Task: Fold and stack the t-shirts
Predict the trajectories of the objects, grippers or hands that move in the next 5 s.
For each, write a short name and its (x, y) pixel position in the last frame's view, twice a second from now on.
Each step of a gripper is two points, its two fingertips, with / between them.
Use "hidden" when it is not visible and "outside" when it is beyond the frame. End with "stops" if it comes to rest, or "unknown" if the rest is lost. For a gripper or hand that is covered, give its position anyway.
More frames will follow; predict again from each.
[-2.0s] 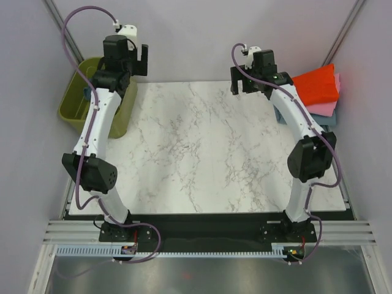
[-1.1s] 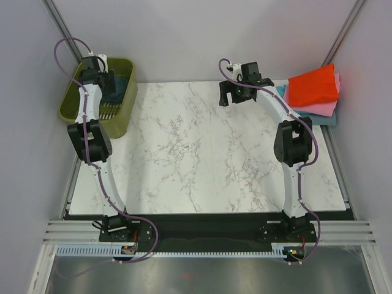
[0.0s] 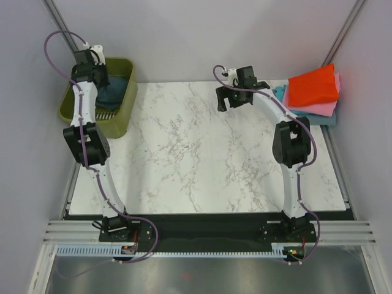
dark blue-grey t-shirt: (108, 92) (114, 87) (162, 79) (189, 174) stops
robot's left gripper: (108, 81)/(108, 81) (120, 66)/(120, 66) (124, 47)/(148, 59) (151, 135)/(167, 138) (144, 158)/(157, 154) (132, 144)/(145, 136) (130, 142)/(143, 134) (130, 141)/(143, 132) (130, 143)/(142, 135) (127, 140)/(139, 131) (124, 134)/(136, 125)
robot's right gripper: (219, 110)/(233, 104) (221, 103)/(236, 95) (234, 105)/(251, 94) (227, 137)/(238, 122) (198, 167)/(204, 155) (185, 183)/(190, 173) (190, 171)/(190, 171) (191, 163)/(193, 157) (191, 161)/(192, 158) (193, 156)/(193, 156) (193, 132)/(193, 132)

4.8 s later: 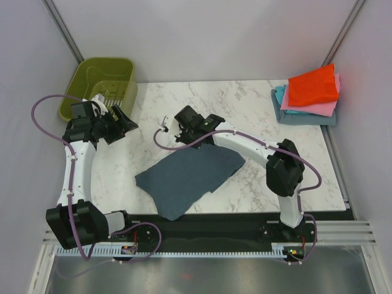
dark blue-grey t-shirt: (189, 174) (189, 174) (189, 174) (189, 174) (189, 174) (183, 152) (180, 129) (188, 138) (195, 140) (190, 141) (187, 140)
olive green plastic basket: (99, 97) (99, 97) (99, 97) (99, 97) (99, 97) (101, 98) (118, 111) (138, 127) (134, 127) (113, 134) (100, 136)
robot's left gripper: (125, 134)/(137, 126) (124, 135)/(136, 126) (124, 160)/(137, 151) (127, 178)/(138, 170) (135, 181)/(141, 176) (140, 140)/(140, 140) (180, 75)/(180, 75) (198, 115)/(198, 115) (195, 132)/(209, 135) (165, 133)/(181, 131) (152, 133)/(169, 130)
robot's right gripper: (192, 143)/(192, 143) (187, 113)/(192, 101) (185, 144)/(190, 130) (181, 135)/(187, 121) (182, 133)/(188, 119) (188, 126)/(195, 113) (223, 80)/(237, 70) (232, 82)/(247, 72) (233, 85)/(249, 75) (220, 118)/(233, 109) (209, 136)/(218, 130)

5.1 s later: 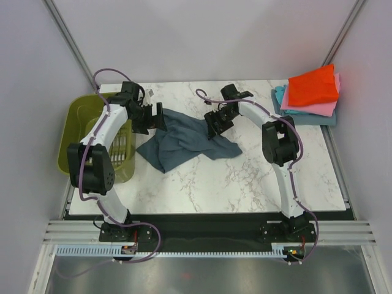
dark blue-grey t-shirt: (186, 140) (190, 138) (213, 132) (214, 132) (214, 132) (214, 132) (214, 132) (214, 132) (214, 132) (216, 131) (218, 134)
olive green plastic basket: (98, 137) (92, 137) (91, 138) (91, 138) (91, 136) (92, 119) (95, 107) (96, 103) (99, 98) stops
robot's left gripper: (149, 133)/(166, 130) (140, 120)/(158, 117) (136, 117)/(154, 115) (123, 111)/(143, 111) (129, 130)/(130, 130) (127, 112)/(128, 112) (127, 98)/(128, 98) (126, 95)/(127, 95) (114, 74)/(133, 75) (138, 55)/(161, 61) (168, 139)/(183, 136)
robot's right gripper: (209, 139)/(218, 134) (220, 135)/(220, 135) (244, 128)/(244, 128) (245, 128)/(245, 128) (245, 128)/(245, 128) (245, 128)/(245, 128) (244, 129)/(244, 129) (243, 129)/(243, 129) (243, 130)/(243, 130) (249, 121)/(249, 121) (235, 107)/(250, 97)

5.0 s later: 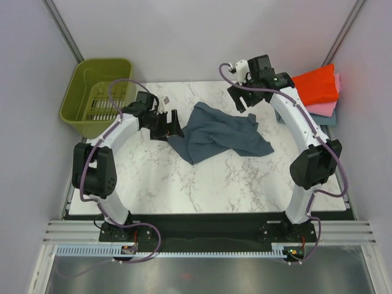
dark blue-grey t-shirt: (218, 134) (218, 134) (218, 134) (218, 136) (219, 142) (219, 148) stops
robot's left gripper: (168, 139)/(183, 136) (169, 135)/(182, 131) (167, 140)/(180, 136) (173, 139)/(173, 139) (173, 129)/(173, 129) (171, 122)/(171, 122) (169, 118)/(171, 117) (167, 119)/(170, 118) (165, 118)/(176, 117) (184, 101)/(195, 105) (198, 109)/(207, 114)
robot's right gripper: (237, 110)/(251, 100) (217, 123)/(228, 115) (217, 120)/(224, 116) (221, 121)/(221, 121) (223, 115)/(223, 115) (217, 163)/(226, 153) (229, 132)/(243, 128) (237, 121)/(250, 117) (241, 126)/(249, 124) (246, 123)/(246, 123) (246, 123)/(246, 123)

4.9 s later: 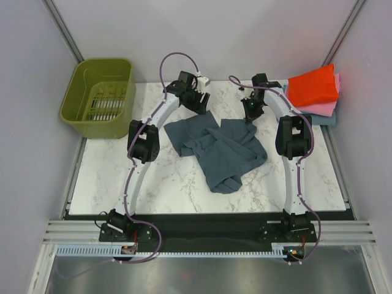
dark blue-grey t-shirt: (218, 150) (218, 150) (219, 135) (219, 110) (216, 108) (215, 133) (214, 141) stops
robot's left gripper: (196, 108)/(206, 113) (202, 113)/(207, 116) (204, 112)/(204, 112) (169, 54)/(169, 54) (158, 86)/(158, 86) (164, 125)/(164, 125) (156, 126)/(161, 127) (150, 138)/(154, 137) (148, 140)/(156, 138) (148, 141)/(155, 139) (151, 141)/(153, 141)
robot's right gripper: (246, 123)/(246, 123) (246, 124)/(246, 124) (247, 121)/(247, 121) (275, 64)/(275, 64) (283, 90)/(283, 90) (258, 98)/(258, 98) (252, 96)/(252, 96) (249, 99)/(249, 99) stops

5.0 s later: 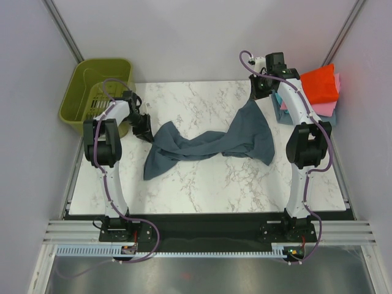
dark blue-grey t-shirt: (213, 142) (214, 139) (209, 122) (226, 116) (246, 137) (224, 149) (210, 154) (208, 155) (204, 141) stops
robot's left gripper: (151, 141)/(153, 141) (151, 137)/(151, 137) (140, 86)/(140, 86) (127, 75)/(127, 75) (99, 81)/(99, 81) (121, 68)/(121, 68) (147, 99)/(147, 99) (147, 103)/(147, 103) (144, 87)/(144, 87) (144, 95)/(144, 95) (144, 95)/(144, 95)
robot's right gripper: (250, 99)/(250, 99) (257, 96)/(257, 96) (280, 70)/(280, 70) (321, 62)/(321, 62) outside (342, 30)/(342, 30) (267, 75)/(267, 75) (256, 87)/(256, 87) (257, 70)/(257, 70) (256, 75)/(256, 75) (255, 64)/(255, 64)

